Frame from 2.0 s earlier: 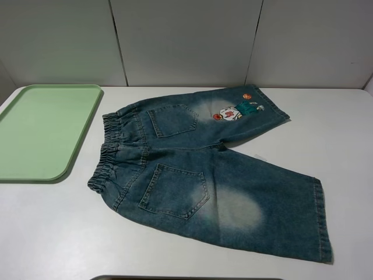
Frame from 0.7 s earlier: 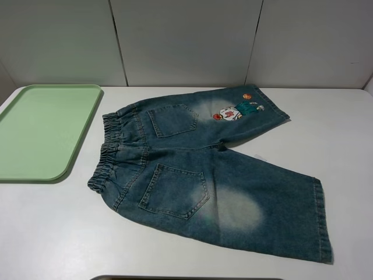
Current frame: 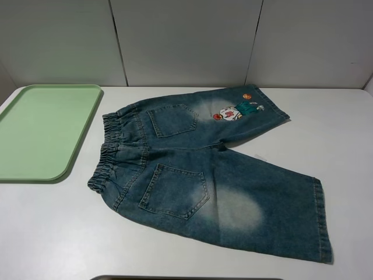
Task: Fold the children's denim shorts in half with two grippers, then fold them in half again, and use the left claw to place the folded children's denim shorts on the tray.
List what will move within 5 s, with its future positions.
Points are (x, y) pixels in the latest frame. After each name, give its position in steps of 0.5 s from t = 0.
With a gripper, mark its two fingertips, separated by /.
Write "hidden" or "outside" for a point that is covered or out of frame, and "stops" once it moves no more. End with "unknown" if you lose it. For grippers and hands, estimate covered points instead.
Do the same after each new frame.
left gripper: outside outside outside outside outside (80, 177)/(80, 89) (96, 187)/(95, 110) (111, 189)/(109, 121) (119, 183)/(112, 116) (124, 179)/(113, 112) (124, 179)/(113, 112)
right gripper: outside outside outside outside outside (335, 243)/(340, 170) (331, 246)/(335, 175) (325, 252)/(321, 182) (313, 254)/(306, 189) (310, 253)/(302, 195) (306, 245)/(300, 205)

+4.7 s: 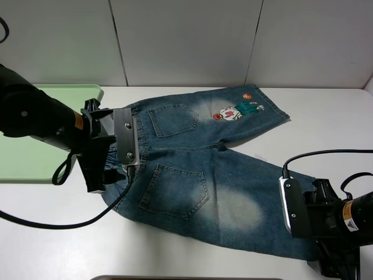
children's denim shorts: (207, 171) (207, 171) (207, 170) (206, 170) (205, 169) (205, 169) (204, 167) (202, 166) (200, 157) (196, 138) (191, 122)
left gripper: (126, 177)/(114, 110) (123, 181)/(113, 113) (120, 184)/(112, 116) (111, 191)/(105, 124) (105, 192)/(99, 129) (113, 196)/(105, 138) (118, 193)/(113, 152) (123, 188)/(121, 166) (124, 174)/(124, 166) (119, 149)/(119, 142) (108, 128)/(109, 123)
right gripper: (309, 252)/(300, 197) (305, 240)/(300, 209) (301, 229)/(300, 220) (297, 224)/(296, 216) (293, 217)/(292, 210) (293, 217)/(292, 210) (289, 210)/(289, 203) (285, 202)/(285, 195) (277, 179)/(277, 172) (263, 133)/(264, 127) (256, 99)/(257, 94)

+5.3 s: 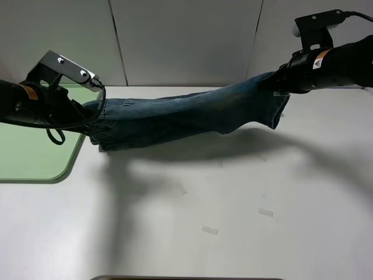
children's denim shorts: (186, 114) (188, 114) (188, 109) (189, 107) (186, 111) (184, 112) (180, 115) stops
left gripper: (95, 119)/(96, 114) (103, 128)/(104, 123) (104, 121)/(105, 117) (106, 119)/(108, 115) (111, 125)/(112, 120) (109, 122)/(109, 115) (100, 115)/(94, 99) (96, 99)/(89, 80) outside outside outside
right gripper: (258, 87)/(259, 83) (255, 85)/(255, 80) (257, 78)/(258, 73) (259, 72)/(260, 68) (251, 80)/(252, 75) (249, 74)/(248, 69) (255, 59)/(249, 48) (255, 50)/(249, 36) outside outside outside

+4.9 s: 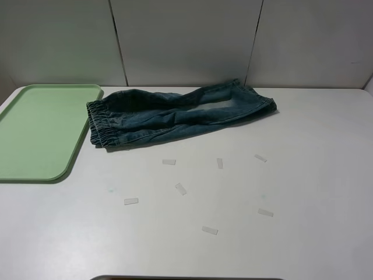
right gripper: outside outside outside outside outside (255, 64)/(307, 53) (250, 68)/(291, 62) (251, 74)/(285, 71) (250, 88)/(280, 85) (248, 99)/(277, 97) (246, 104)/(270, 103)

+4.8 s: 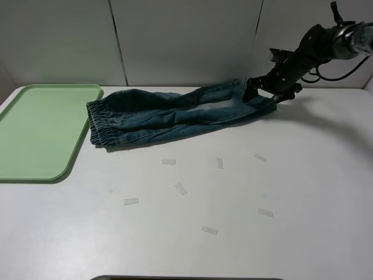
children's denim shorts: (178, 116) (174, 116) (172, 116) (197, 120) (215, 124) (204, 123) (191, 123) (185, 122) (180, 121) (175, 121) (170, 123)
right gripper: (245, 101)/(273, 101) (247, 108)/(263, 107) (250, 114)/(256, 112) (282, 119)/(288, 117) (301, 118)/(307, 116) (268, 98)/(274, 96) (214, 99)/(220, 98) (189, 99)/(194, 98) (170, 100)/(176, 99) (151, 103)/(157, 102) (134, 109)/(132, 99)

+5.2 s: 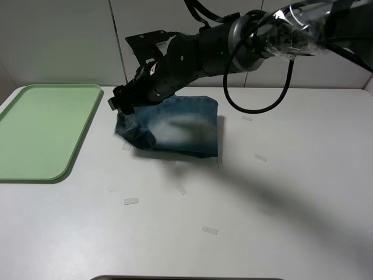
right gripper: (126, 113)/(117, 93) (114, 106)/(104, 82) (174, 90)/(161, 67) (263, 72)/(240, 58) outside outside outside outside outside outside outside

